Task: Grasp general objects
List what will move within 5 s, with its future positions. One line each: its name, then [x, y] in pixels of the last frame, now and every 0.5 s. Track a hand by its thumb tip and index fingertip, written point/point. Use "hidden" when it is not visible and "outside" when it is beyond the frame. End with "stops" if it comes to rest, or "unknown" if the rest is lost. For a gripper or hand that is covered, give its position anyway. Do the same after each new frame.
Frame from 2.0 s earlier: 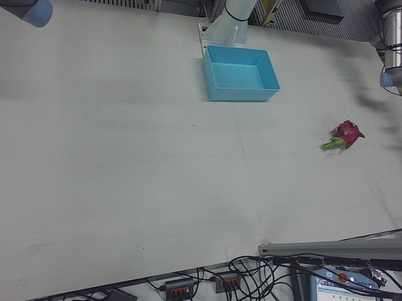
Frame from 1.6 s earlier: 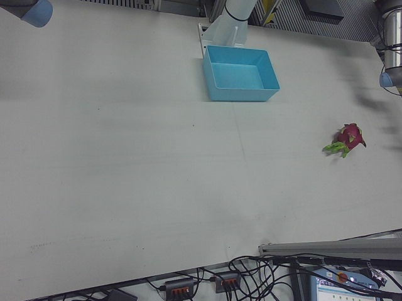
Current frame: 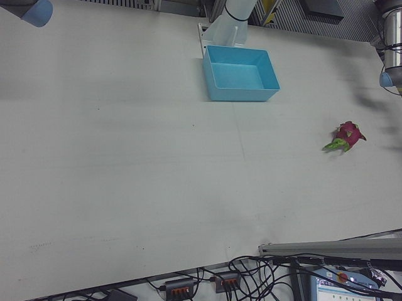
right white robot hand: outside outside outside outside [393, 99]/[401, 121] [395, 103]/[401, 124] [398, 107]/[401, 127] [399, 111]/[401, 130] [387, 104]/[396, 125] [378, 100]/[392, 122] [379, 107]/[394, 130]

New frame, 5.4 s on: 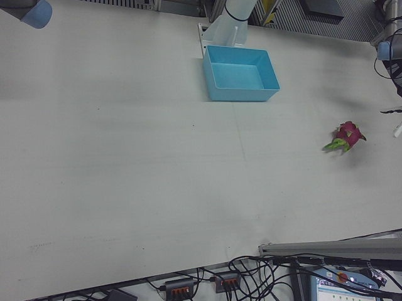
right white robot hand: [381, 112]/[395, 136] [383, 114]/[400, 138] [372, 110]/[387, 131] [351, 102]/[361, 117] [353, 105]/[371, 127] [359, 108]/[386, 139] [358, 111]/[389, 146] [352, 112]/[381, 147] [347, 111]/[376, 146] [341, 111]/[371, 146] [341, 111]/[371, 145]

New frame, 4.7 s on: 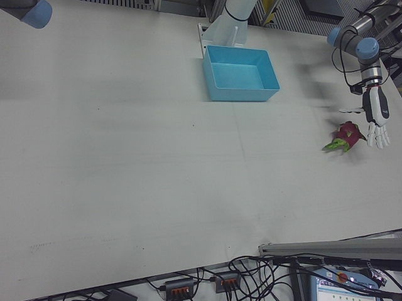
right white robot hand: [340, 111]/[370, 145] [342, 112]/[372, 145] [340, 112]/[371, 144] [337, 113]/[369, 142] [334, 113]/[366, 141] [333, 117]/[366, 146] [332, 120]/[366, 152] [331, 124]/[365, 157] [329, 126]/[364, 158] [329, 127]/[354, 150] [333, 124]/[355, 146]

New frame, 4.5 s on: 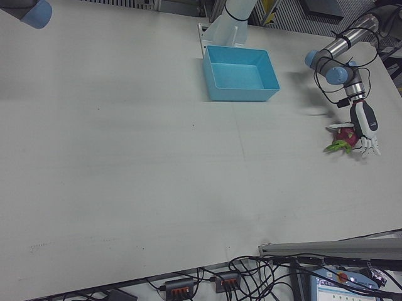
pink dragon fruit with green leaves: [345, 138] [346, 136] [347, 134] [351, 128] [347, 112] [326, 93] [305, 74] [288, 59] [274, 45] [260, 32] [245, 63]
right white robot hand: [329, 127]/[354, 150] [333, 124]/[355, 146] [337, 121]/[356, 142] [340, 114]/[359, 135] [333, 98]/[355, 121] [319, 75]/[332, 104] [304, 52]/[309, 87] [291, 36]/[290, 72] [280, 24]/[275, 60] [269, 13]/[259, 48] [260, 22]/[258, 44]

